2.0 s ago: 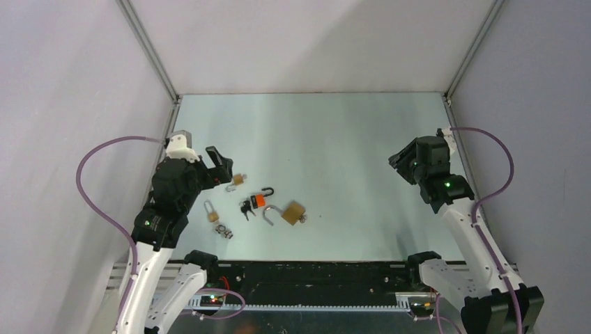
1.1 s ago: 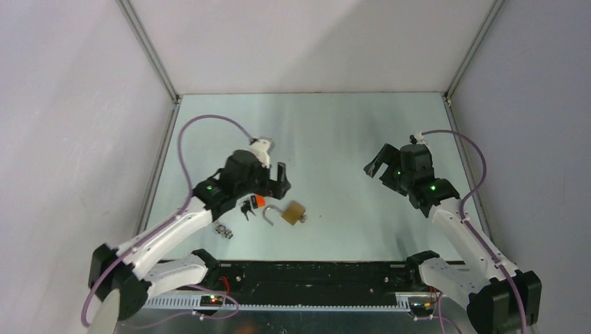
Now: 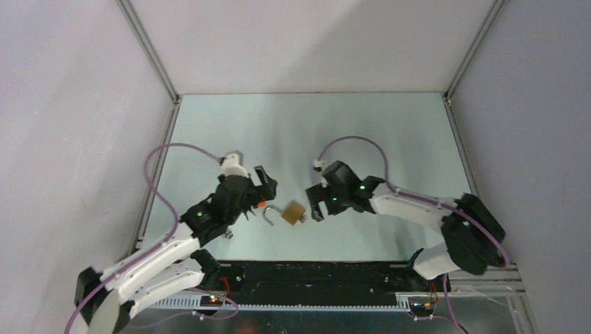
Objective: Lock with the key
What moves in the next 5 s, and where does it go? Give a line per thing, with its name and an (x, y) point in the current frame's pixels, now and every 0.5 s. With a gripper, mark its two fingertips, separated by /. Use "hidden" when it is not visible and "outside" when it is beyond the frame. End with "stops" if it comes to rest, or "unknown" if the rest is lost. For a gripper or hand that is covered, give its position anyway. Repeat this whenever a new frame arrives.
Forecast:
large brass padlock: (287, 213) (287, 213) (287, 213) (288, 213) (290, 205) (290, 159) (294, 159) (294, 157) (297, 157) (295, 160) (293, 164)
small silver key: (303, 219) (303, 219) (303, 219) (303, 219) (301, 213) (293, 177) (292, 178) hidden hidden hidden hidden
robot's left gripper: (251, 186)/(275, 181) (224, 173)/(248, 163) (216, 176)/(241, 165) (215, 176)/(240, 166) (217, 177)/(241, 167) (242, 172)/(266, 169) (270, 162)/(290, 167) (289, 164)/(305, 171) (289, 160)/(302, 164) (295, 161)/(305, 164) (297, 166)/(300, 167)
robot's right gripper: (313, 215)/(334, 205) (286, 223)/(303, 204) (281, 220)/(296, 202) (285, 220)/(298, 205) (290, 206)/(304, 199) (287, 155)/(300, 162) (292, 154)/(299, 169) (293, 153)/(297, 170) (296, 153)/(300, 171) (297, 155)/(302, 173) (301, 149)/(308, 173)

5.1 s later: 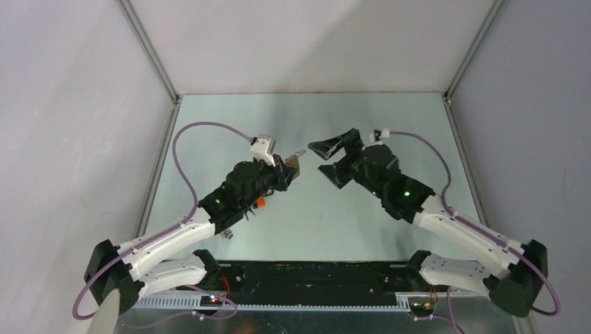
large brass padlock: (293, 165) (293, 170) (298, 174) (300, 179) (298, 184) (297, 188) (297, 184) (297, 177) (295, 170) (295, 167) (297, 163)
robot's left gripper: (293, 165)/(296, 166) (296, 170)/(299, 172) (300, 174)/(302, 176) (300, 178)/(302, 181) (297, 183)/(298, 187) (298, 186)/(298, 190) (302, 186)/(302, 190) (308, 175)/(308, 179) (310, 165)/(311, 169) stops
robot's right gripper: (311, 144)/(320, 165) (329, 161)/(346, 156) (320, 180)/(328, 161) (320, 175)/(321, 173) (320, 188)/(323, 174) (317, 190)/(317, 189) (312, 190)/(312, 190) (307, 182)/(307, 182) (304, 176)/(304, 176) stops

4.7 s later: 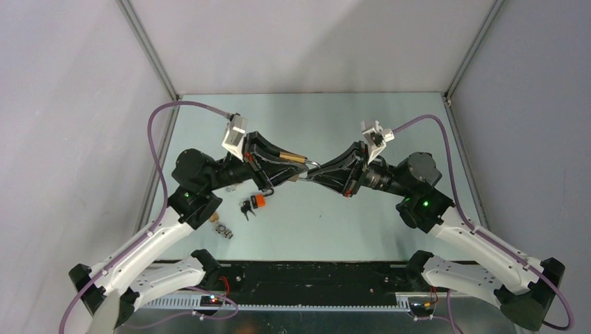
large brass padlock: (295, 167) (299, 160) (307, 180) (310, 199) (310, 210) (309, 214) (302, 196) (293, 163) (288, 149) (287, 153) (286, 155)
small silver key: hidden hidden (292, 188) (292, 196) hidden (292, 223) (287, 211) (284, 184) (285, 172) (284, 175) hidden
robot's left gripper: (313, 165)/(314, 169) (313, 166)/(318, 182) (291, 169)/(301, 188) (296, 176)/(301, 200) (313, 207)/(313, 222) (313, 213)/(313, 218) (306, 203)/(307, 205) (294, 155)/(296, 156) (293, 149)/(294, 150) (292, 150)/(293, 152) (293, 154)/(293, 156)
robot's right gripper: (303, 175)/(303, 175) (312, 170)/(312, 170) (321, 184)/(321, 184) (326, 209)/(326, 208) (323, 211)/(323, 211) (322, 212)/(322, 212) (316, 208)/(319, 190) (295, 190)/(305, 172) (278, 181)/(286, 162) (281, 174)/(283, 169) (282, 174)/(282, 173)

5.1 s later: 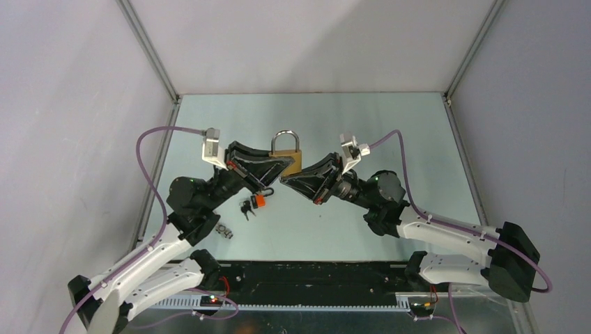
large brass padlock: (286, 156) (288, 161) (277, 151) (283, 137) (328, 128) (360, 137) (357, 146) (353, 151) (350, 153) hidden (350, 153)
small silver key: hidden hidden (282, 202) (307, 180) (364, 155) (377, 156) (374, 156) (370, 154) stops
robot's left gripper: (292, 154)/(292, 156) (293, 157)/(293, 159) (287, 154)/(288, 157) (280, 134)/(282, 136) (334, 128)/(336, 128) (365, 135)/(366, 134) (361, 145)/(363, 144) (353, 152)/(366, 143) (327, 148)/(346, 139) (278, 155)/(302, 150) (257, 179)/(282, 180)
robot's right gripper: (282, 176)/(282, 176) (284, 180)/(284, 180) (282, 196)/(282, 196) (295, 193)/(295, 193) (371, 157)/(371, 157) (379, 154)/(379, 154) (376, 157)/(376, 157) (371, 153)/(378, 156) (367, 147)/(382, 154) (320, 161)/(336, 162) (297, 174)/(311, 176)

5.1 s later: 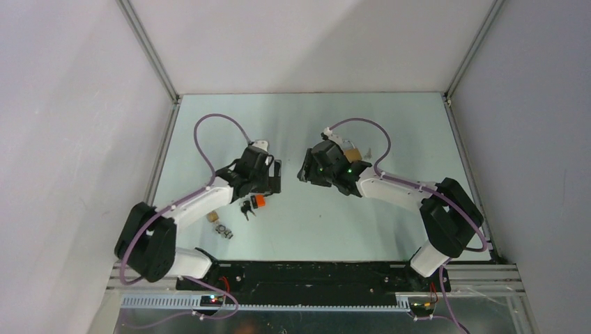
orange padlock: (261, 198) (262, 199) (264, 200) hidden hidden hidden (295, 198) (298, 208) (298, 215) stops
black-headed keys: (247, 209) (248, 211) (254, 215) (262, 218) (265, 221) (272, 213) (279, 217) hidden (281, 228) (280, 229) hidden
robot's left gripper: (254, 184)/(278, 185) (254, 193)/(277, 195) (261, 202)/(282, 204) (263, 203)/(275, 204) (269, 206)/(277, 209) (280, 196)/(288, 201) (293, 199)/(298, 207) (298, 210)/(300, 219) (298, 215)/(299, 225) stops
robot's right gripper: (299, 175)/(313, 178) (310, 178)/(324, 182) (314, 176)/(327, 181) (314, 179)/(327, 184) (311, 180)/(324, 185) (303, 184)/(312, 188) (307, 180)/(314, 175) (310, 199)/(309, 185) (309, 216)/(307, 206) (310, 216)/(308, 209) (304, 212)/(304, 212)

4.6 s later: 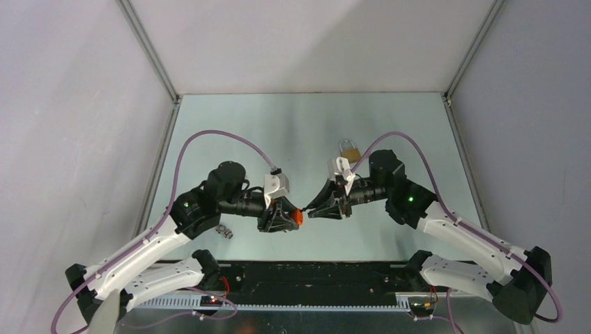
orange padlock: (298, 216) (297, 215) (299, 204) (302, 182) (303, 173) (305, 170) (306, 170) (308, 171) (305, 182) (305, 188) (306, 189)
black-headed keys: (281, 229) hidden hidden hidden hidden hidden (284, 190) hidden hidden hidden hidden
robot's left gripper: (298, 215)/(299, 225) (297, 208)/(299, 234) (290, 188)/(299, 217) (278, 153)/(298, 175) (286, 149)/(303, 170) (305, 164)/(309, 177) (308, 168)/(309, 175) (309, 170)/(310, 175) (301, 178)/(302, 184) (304, 186)/(304, 192) (304, 186)/(304, 192)
robot's right gripper: (308, 215)/(307, 208) (303, 212)/(303, 212) (306, 201)/(306, 201) (309, 173)/(309, 173) (312, 168)/(312, 168) (315, 164)/(315, 164) (317, 165)/(317, 165) (318, 170)/(320, 156) (330, 177)/(333, 166) (324, 192)/(324, 178) (320, 189)/(320, 187)

